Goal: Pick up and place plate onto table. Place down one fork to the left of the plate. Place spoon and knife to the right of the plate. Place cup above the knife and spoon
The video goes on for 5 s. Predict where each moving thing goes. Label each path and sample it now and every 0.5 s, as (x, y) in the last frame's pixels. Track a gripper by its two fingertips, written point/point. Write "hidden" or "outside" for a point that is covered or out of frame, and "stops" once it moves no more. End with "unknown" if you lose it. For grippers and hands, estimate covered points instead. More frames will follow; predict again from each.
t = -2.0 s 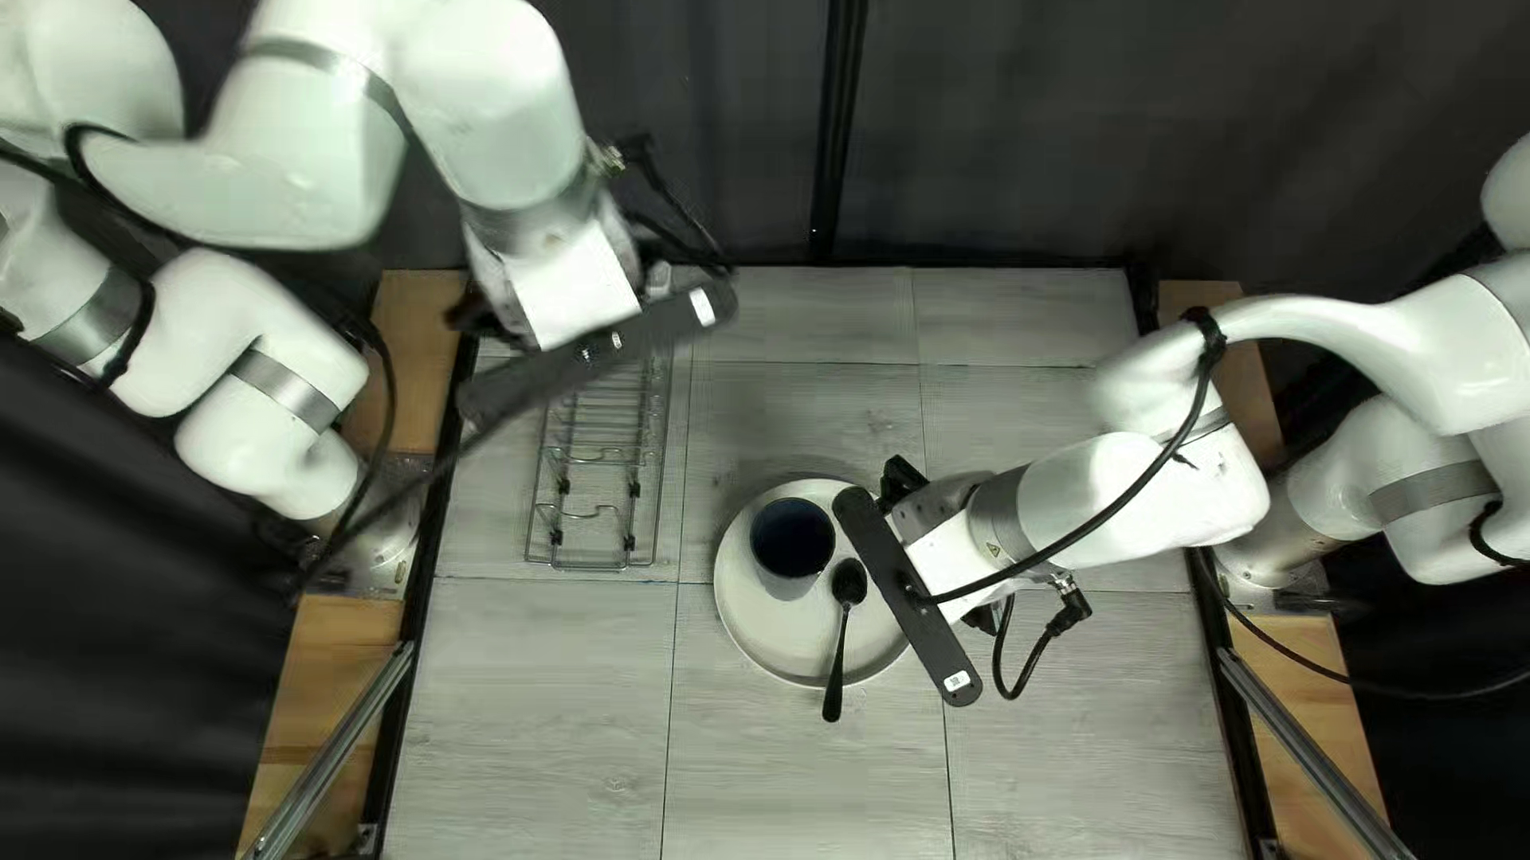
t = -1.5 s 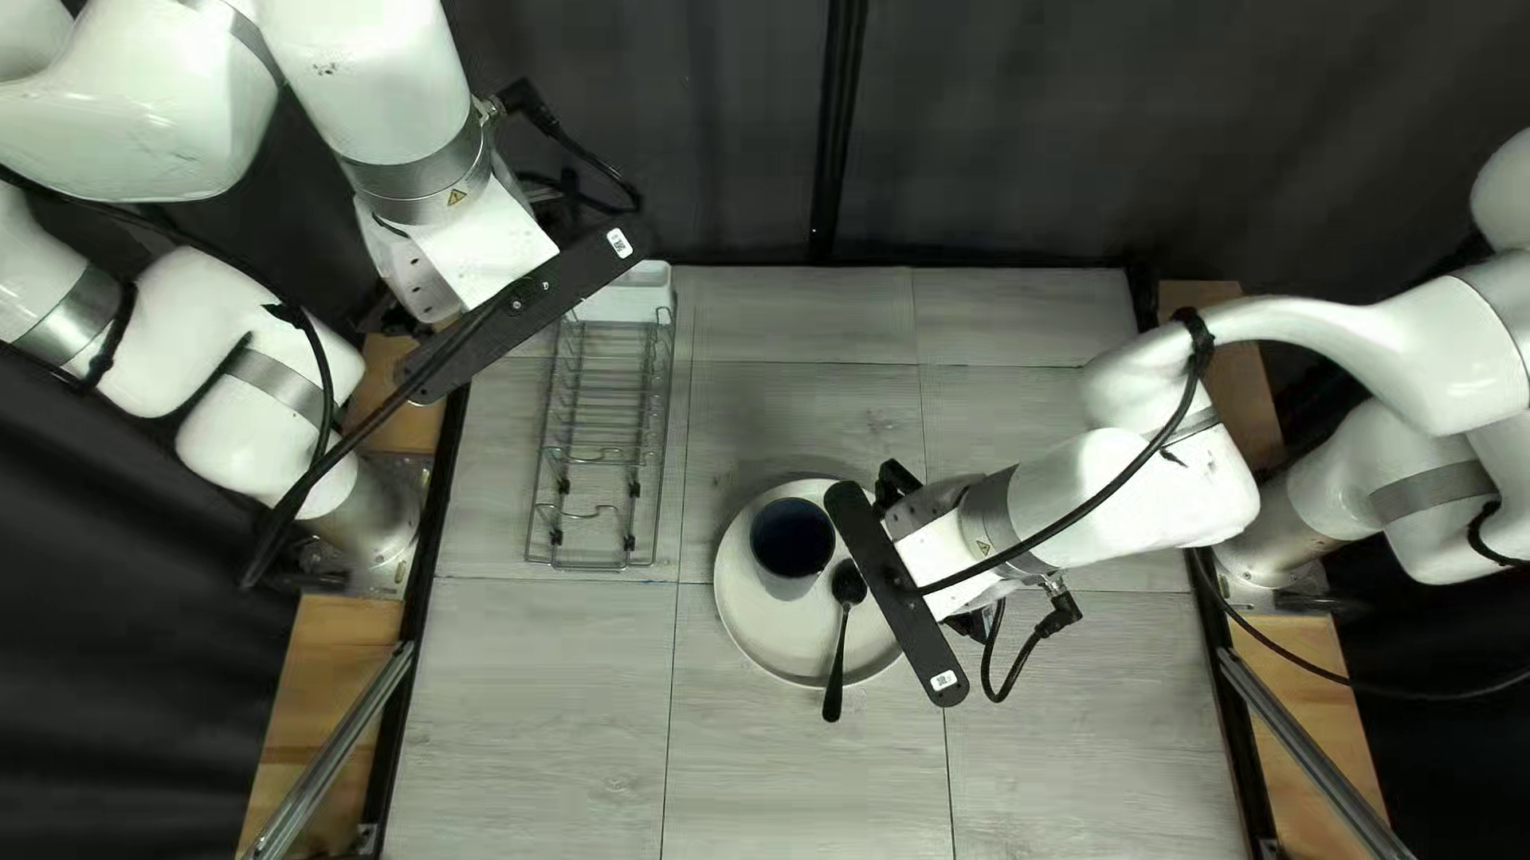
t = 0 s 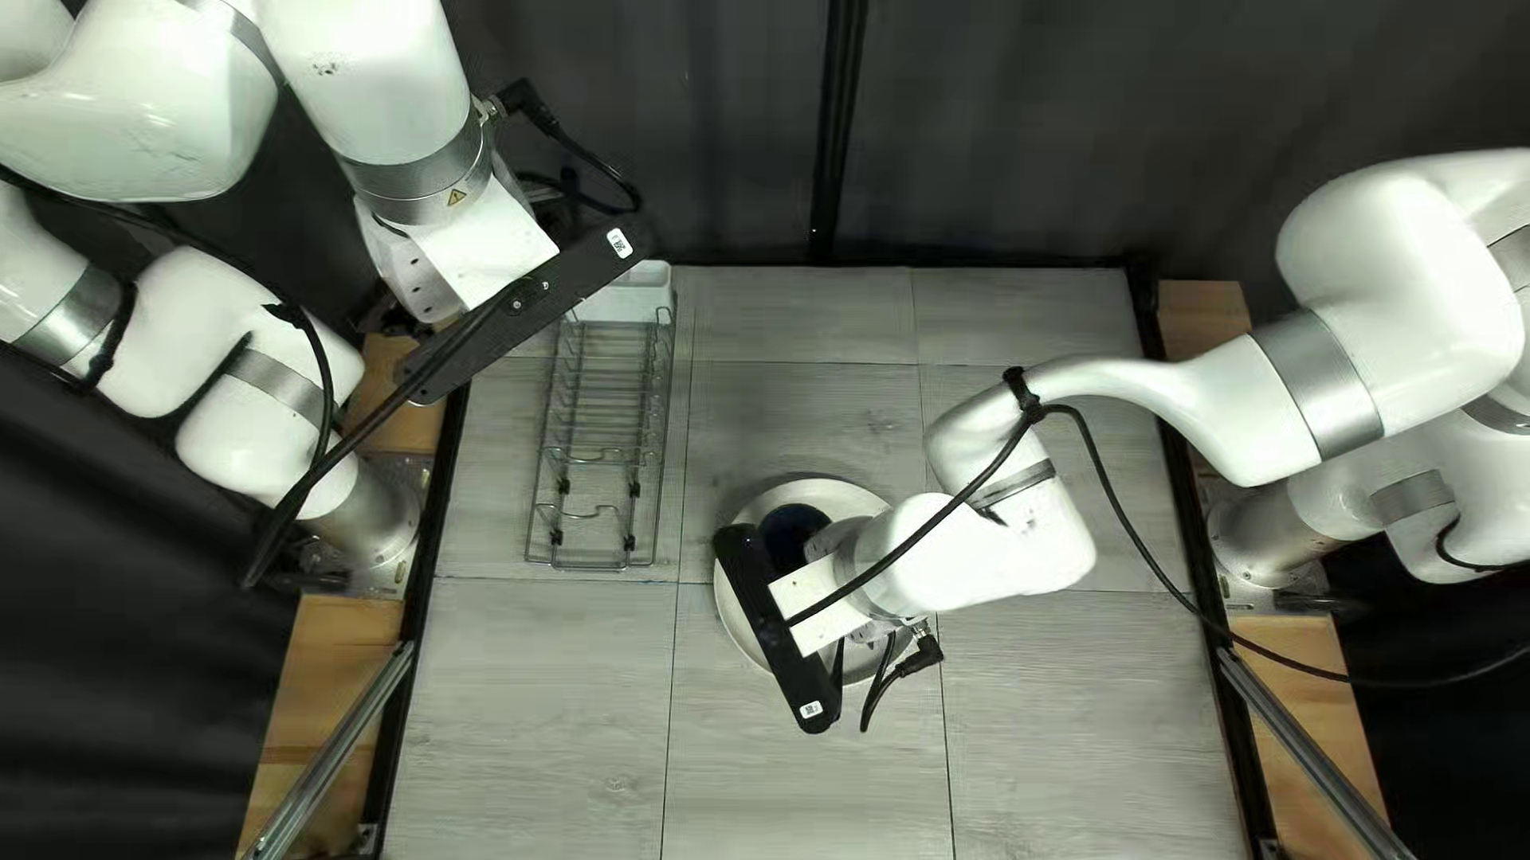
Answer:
silver fork: hidden hidden hidden hidden hidden (882, 619) (796, 614) (741, 605) (693, 580) (694, 557) (696, 533)
robot's right gripper: (827, 591)/(827, 591) (824, 580)/(824, 580) (852, 565)/(852, 565) (918, 544)/(918, 544) (938, 592)/(938, 592) (891, 634)/(891, 634) (794, 618)/(794, 618) (722, 593)/(722, 593) (687, 571)/(687, 571) (692, 536)/(692, 536) (696, 567)/(686, 502)

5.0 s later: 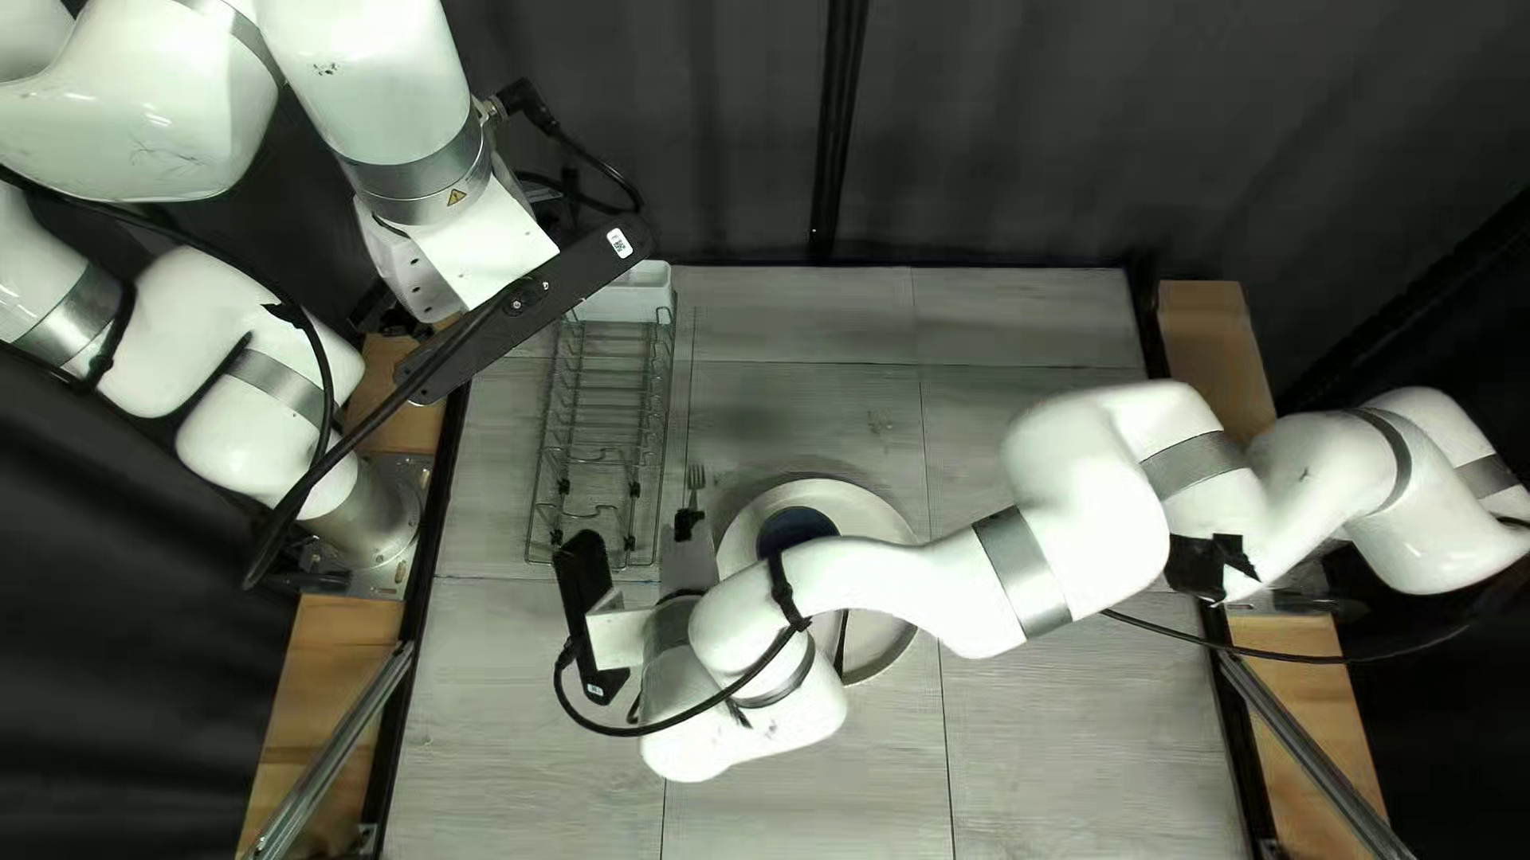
robot's left gripper: (532, 273)/(435, 336) (532, 273)/(435, 336) (532, 273)/(435, 336) (532, 273)/(435, 336) (532, 273)/(435, 336) (531, 272)/(436, 335) (524, 212)/(456, 282) (546, 131)/(497, 197) (562, 115)/(535, 180) (562, 132)/(540, 189) (561, 188)/(561, 188)
robot's right gripper: (696, 569)/(686, 501) (694, 622)/(683, 546) (786, 688)/(762, 594) (872, 674)/(823, 584) (924, 534)/(869, 453) (994, 458)/(939, 376) (1038, 434)/(986, 347) stops

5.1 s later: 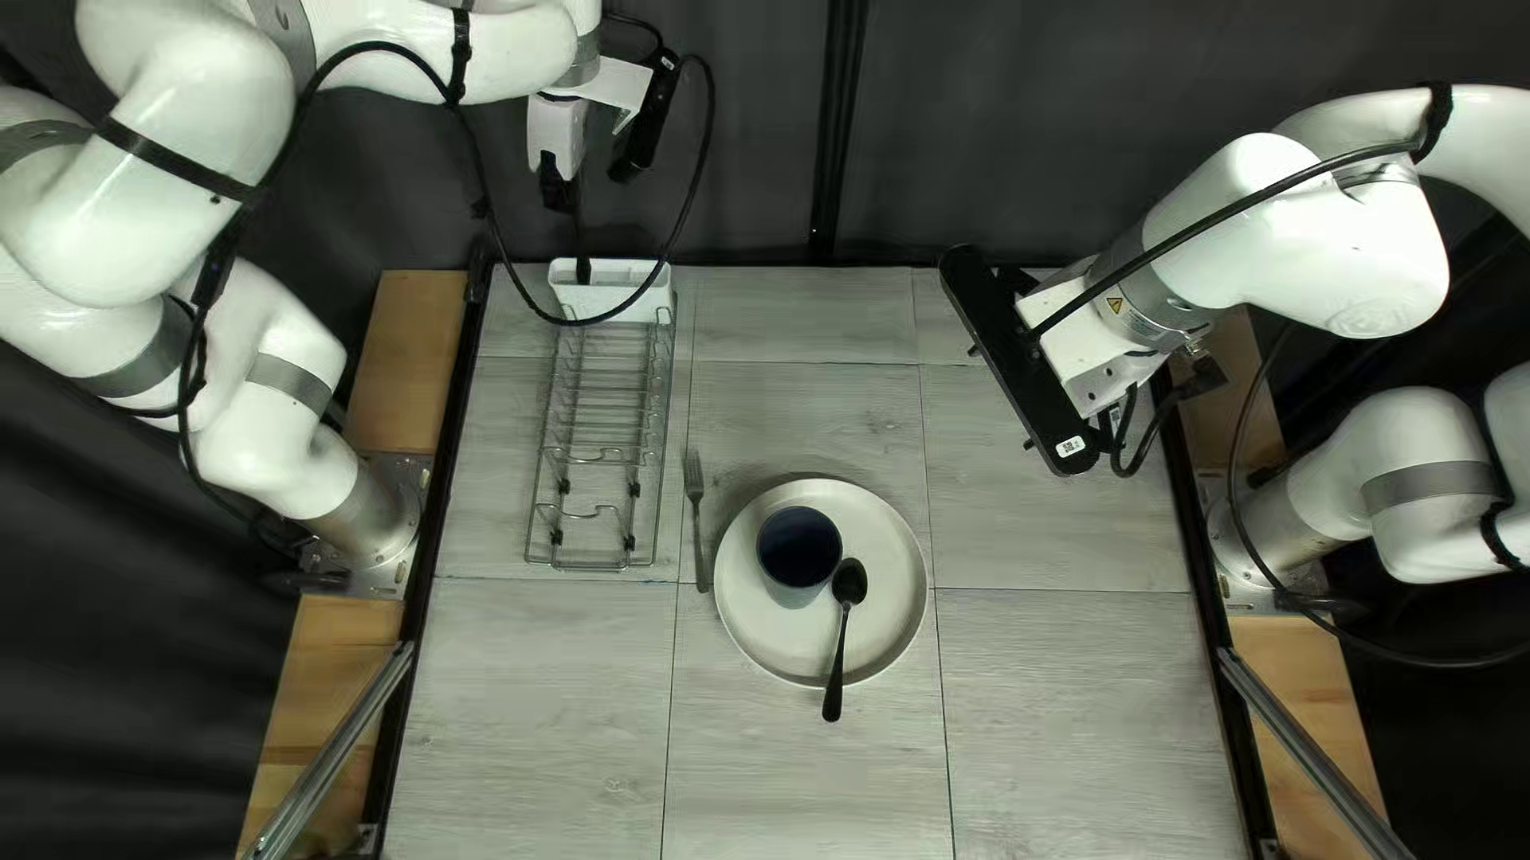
black knife: (578, 244) (560, 223) (569, 239) (609, 264) (649, 289) (670, 311) (674, 331) (685, 345) (705, 358) (751, 385) (751, 385)
robot's left gripper: (562, 192)/(562, 192) (533, 162)/(533, 162) (536, 173)/(536, 173) (563, 199)/(563, 199) (641, 266)/(641, 266) (641, 274)/(641, 274) (650, 330)/(650, 330) (650, 330)/(650, 330) (683, 358)/(683, 358) (697, 373)/(697, 373) (697, 373)/(697, 373)
robot's right gripper: (1038, 434)/(986, 347) (1038, 434)/(986, 347) (1038, 434)/(986, 347) (1038, 434)/(986, 347) (1038, 434)/(986, 347) (1038, 434)/(986, 347) (1038, 434)/(986, 347) (1020, 370)/(974, 286) (979, 371)/(937, 291) (911, 391)/(865, 316) (844, 403)/(800, 330)

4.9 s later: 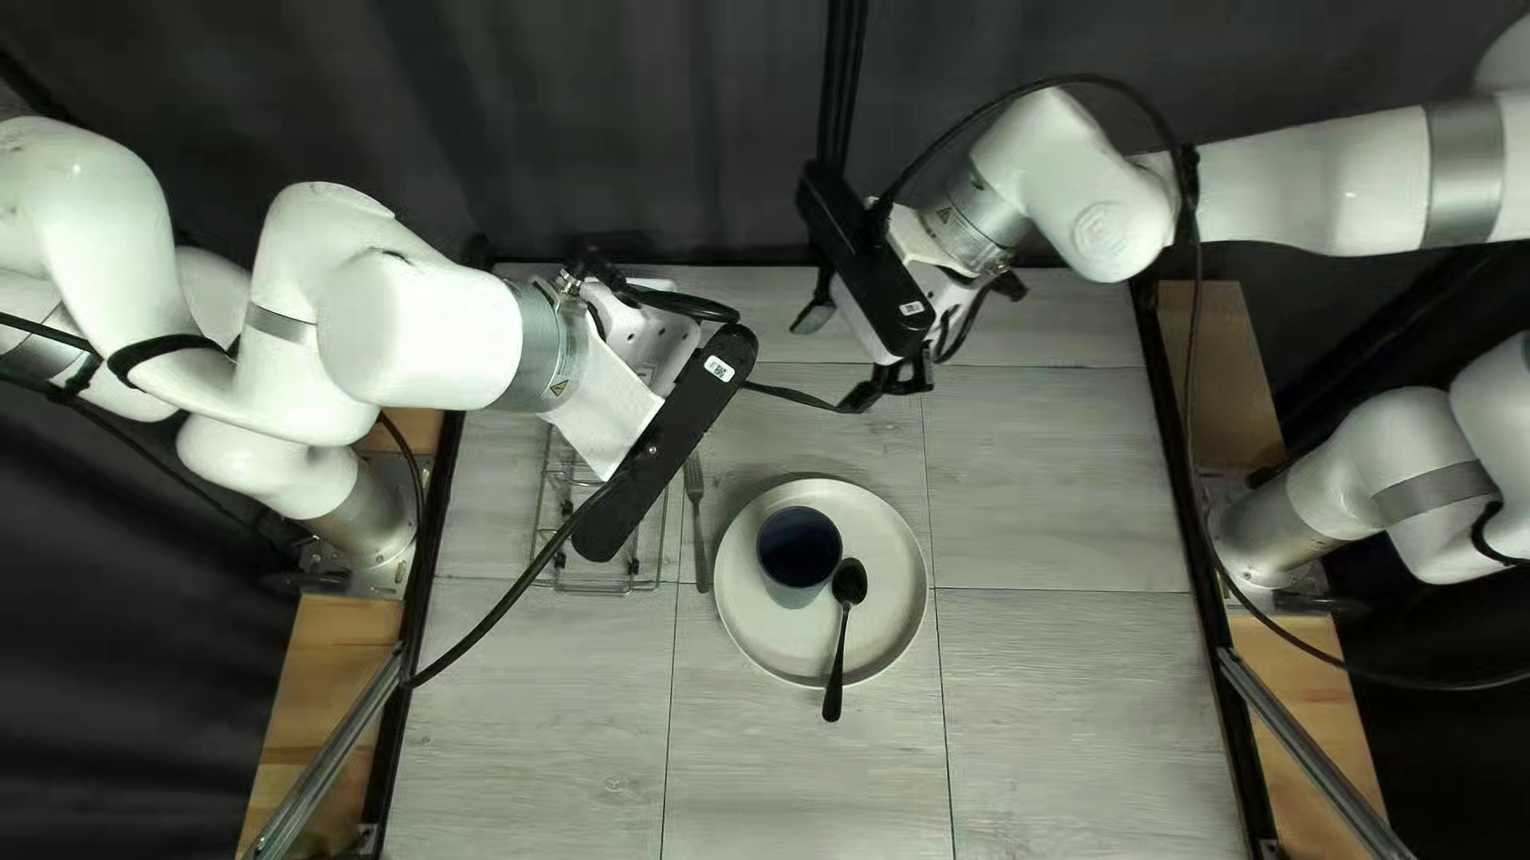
black knife: (751, 385) (751, 385) (755, 384) (805, 378) (915, 381) (969, 460) (982, 521) (986, 547) (989, 574) (983, 584) (974, 592)
robot's left gripper: (697, 373)/(697, 373) (697, 373)/(697, 373) (697, 373)/(697, 373) (709, 323)/(647, 409) (668, 260)/(597, 342) stops
robot's right gripper: (851, 404)/(806, 331) (822, 428)/(779, 358) (790, 405)/(790, 405) (832, 389)/(832, 389) (969, 380)/(969, 380) (985, 450)/(985, 450) (994, 497)/(994, 497) (994, 528)/(994, 528) (986, 546)/(986, 546) (966, 551)/(966, 551) (1003, 552)/(931, 549)

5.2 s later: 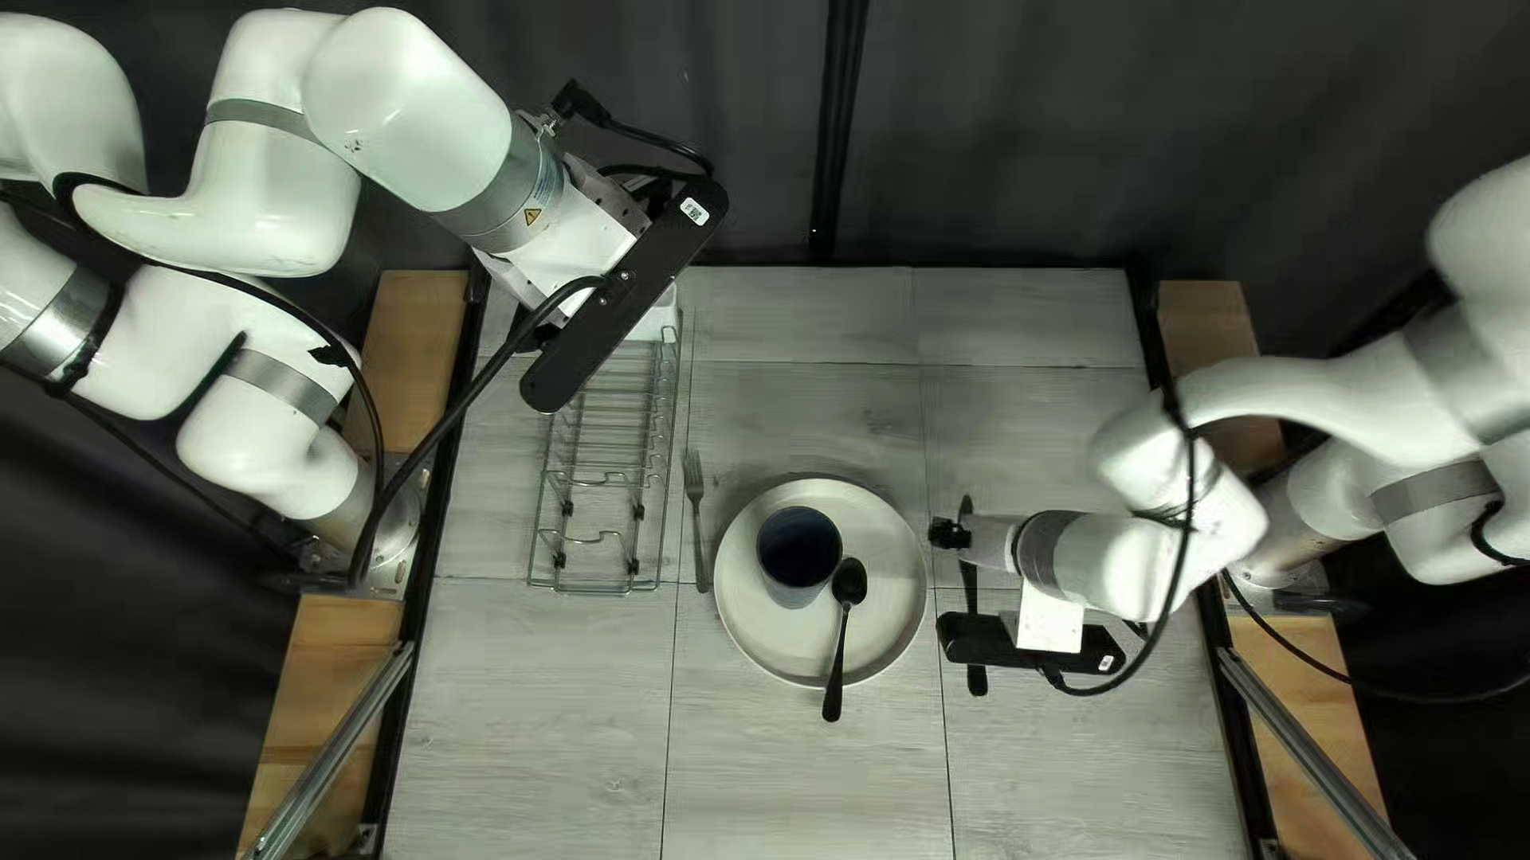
black spoon: (841, 635) (841, 635) (841, 635) (841, 635) (841, 635) (850, 641) (859, 654) (864, 668) stops
robot's right gripper: (1012, 541)/(936, 533) (978, 652)/(895, 640) (922, 688)/(839, 686) (875, 660)/(797, 663) (833, 655)/(833, 655) (840, 654)/(840, 654) (869, 692)/(869, 692) (869, 694)/(869, 694) (863, 704)/(861, 704) (898, 718)/(820, 702) (921, 713)/(839, 701)

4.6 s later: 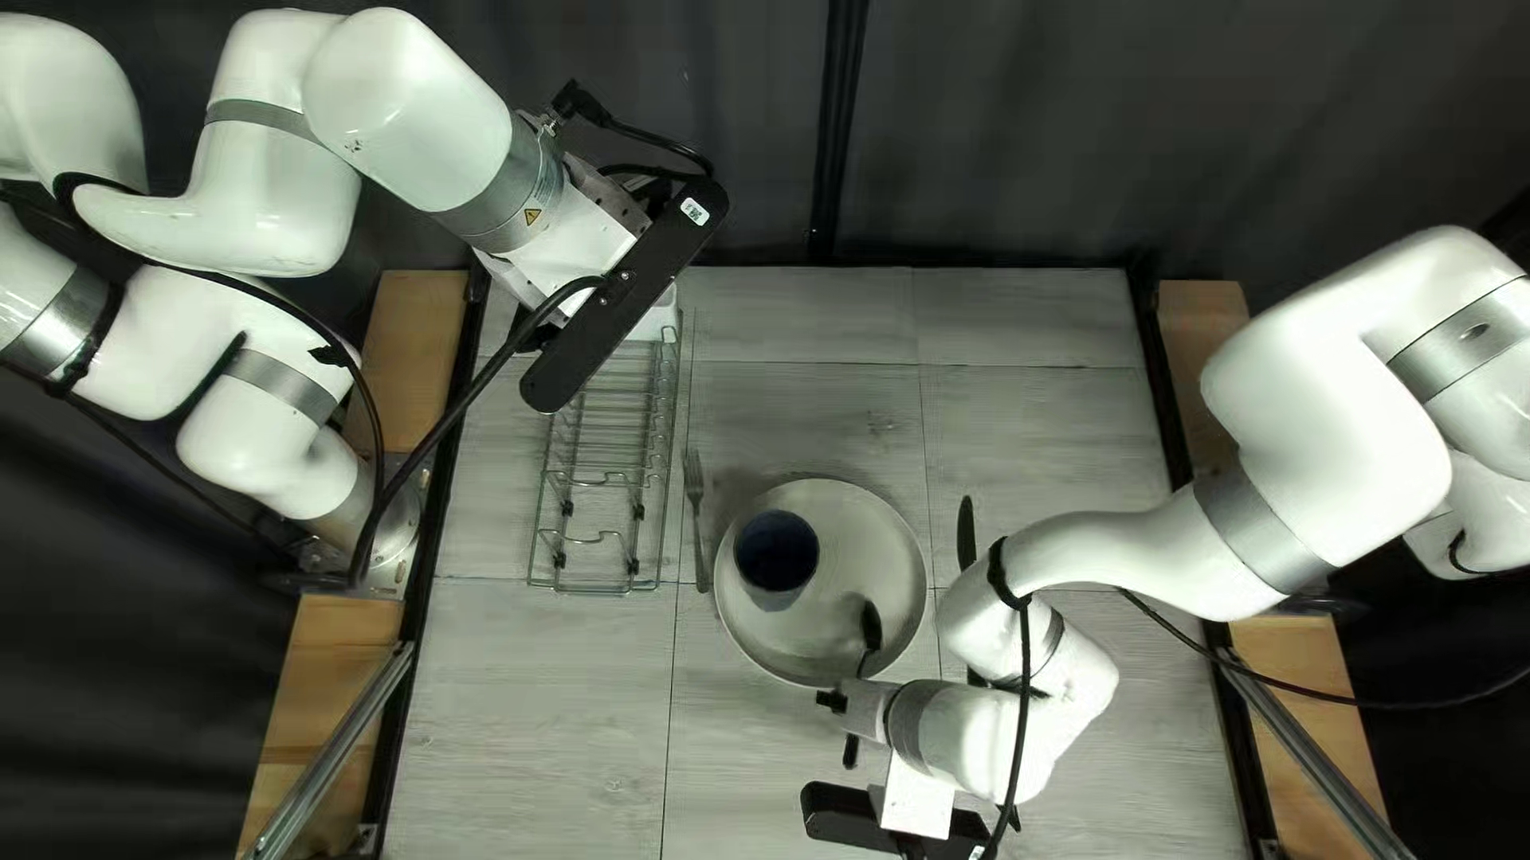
black spoon: (861, 681) (861, 675) (861, 674) (861, 676) (839, 686) (834, 682) (834, 681) (846, 679) (860, 677) (897, 680) (979, 658)
robot's right gripper: (900, 717)/(821, 701) (922, 711)/(839, 701) (910, 711)/(827, 705) (849, 723)/(849, 723) (857, 730)/(857, 730) (916, 742)/(830, 736) (928, 718)/(844, 724) (930, 709)/(852, 734) (883, 728)/(883, 728) (911, 762)/(911, 762) (1019, 743)/(1019, 743)

